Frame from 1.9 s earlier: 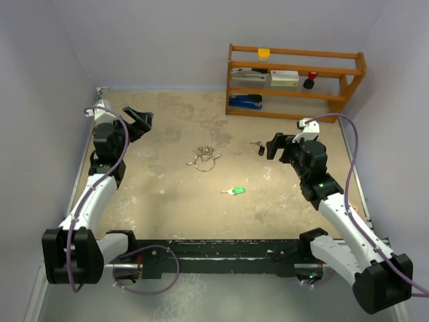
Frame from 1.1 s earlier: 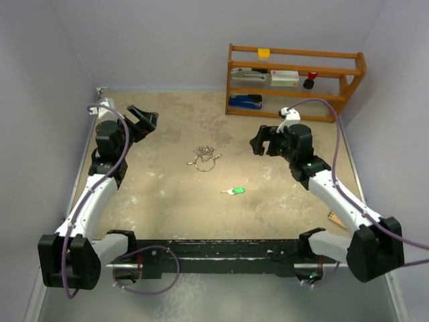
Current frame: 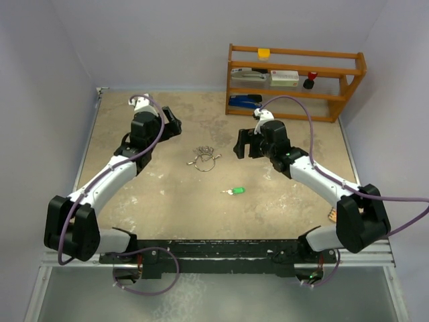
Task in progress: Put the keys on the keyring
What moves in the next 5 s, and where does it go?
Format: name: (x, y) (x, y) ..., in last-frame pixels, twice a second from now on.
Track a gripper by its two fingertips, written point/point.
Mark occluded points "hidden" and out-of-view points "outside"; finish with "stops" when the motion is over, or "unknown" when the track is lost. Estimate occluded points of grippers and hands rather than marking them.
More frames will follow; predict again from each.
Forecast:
robot's right gripper: (235, 149)/(253, 145) (234, 150)/(251, 147) (233, 150)/(249, 147) (232, 149)/(248, 146) (224, 148)/(234, 144) (219, 153)/(226, 148) (214, 156)/(221, 149) (213, 159)/(219, 151) (215, 158)/(221, 152) stops

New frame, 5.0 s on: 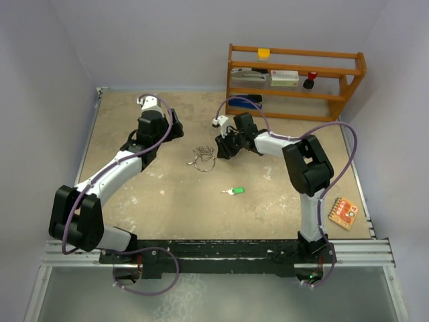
large metal keyring with clips: (204, 158) (203, 159) (201, 161) (199, 162) (198, 162) (198, 162) (200, 161) (206, 159) (211, 156) (210, 140) (210, 142)
robot's left gripper: (162, 130)/(181, 126) (162, 130)/(181, 126) (163, 131)/(181, 126) (163, 131)/(181, 126) (162, 131)/(181, 126) (163, 131)/(181, 127) (163, 132)/(181, 127) (166, 129)/(184, 125) (179, 130)/(195, 129) (190, 131)/(206, 131) (190, 129)/(207, 129)
robot's right gripper: (218, 157)/(221, 153) (219, 155)/(219, 154) (216, 164)/(217, 162) (217, 169)/(220, 165) (214, 165)/(217, 161) (213, 165)/(215, 162) (212, 165)/(213, 164) (214, 162)/(214, 162) (216, 150)/(216, 150) (215, 135)/(215, 135) (218, 136)/(218, 136)

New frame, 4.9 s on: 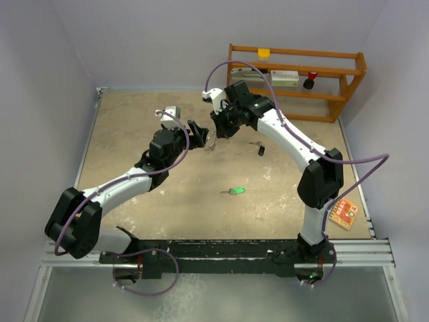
robot's left gripper: (190, 129)/(207, 129) (187, 131)/(204, 133) (193, 131)/(209, 138) (197, 133)/(213, 142) (197, 131)/(213, 141) (204, 128)/(216, 137) (209, 130)/(217, 137) (215, 136)/(216, 137) (216, 138)/(217, 139) (217, 140)/(218, 140) (209, 133)/(210, 134)
robot's right gripper: (218, 136)/(218, 136) (216, 131)/(216, 131) (217, 133)/(217, 133) (218, 135)/(218, 135) (217, 136)/(217, 136) (218, 137)/(218, 137) (219, 138)/(219, 138) (218, 138)/(218, 138) (216, 138)/(217, 137) (217, 131)/(219, 130) (227, 138)/(229, 136)

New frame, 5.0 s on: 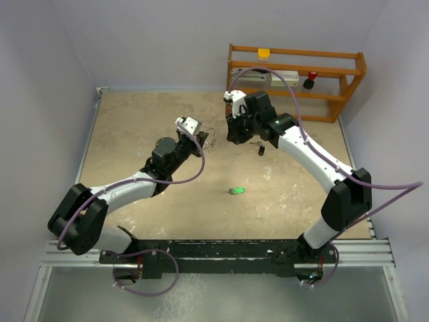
large metal keyring with clips: (208, 139) (209, 138) (210, 139) (210, 140) (210, 138) (214, 137) (216, 137) (217, 137) (215, 135) (218, 131) (218, 125)
robot's left gripper: (207, 132)/(208, 133) (207, 131)/(208, 131) (209, 131)/(209, 132) (210, 133)/(211, 133) (211, 132)/(212, 132) (214, 131)/(215, 131) (217, 127)/(218, 127) (218, 127)/(219, 127) (200, 118)/(210, 121) (179, 124)/(196, 127) (196, 134)/(209, 141)
robot's right gripper: (228, 138)/(230, 137) (223, 133)/(226, 131) (215, 133)/(220, 131) (214, 131)/(219, 129) (213, 130)/(217, 128) (213, 133)/(218, 131) (215, 129)/(217, 128) (217, 131)/(218, 130) (218, 130)/(219, 129) (221, 127)/(222, 126) (222, 119)/(223, 118)

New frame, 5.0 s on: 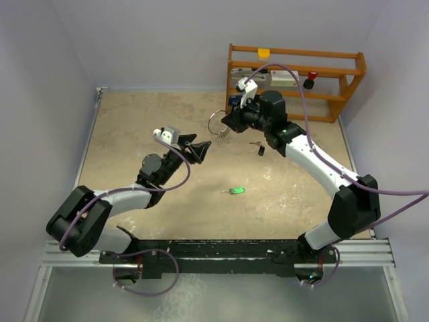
robot's left gripper: (197, 134)/(210, 141) (205, 133)/(215, 141) (210, 134)/(219, 141) (213, 133)/(221, 141) (214, 133)/(221, 140) (215, 133)/(221, 139) (216, 133)/(221, 138) (218, 133)/(222, 138) (217, 135)/(222, 140) (221, 138)/(222, 139) (221, 138)/(222, 139)

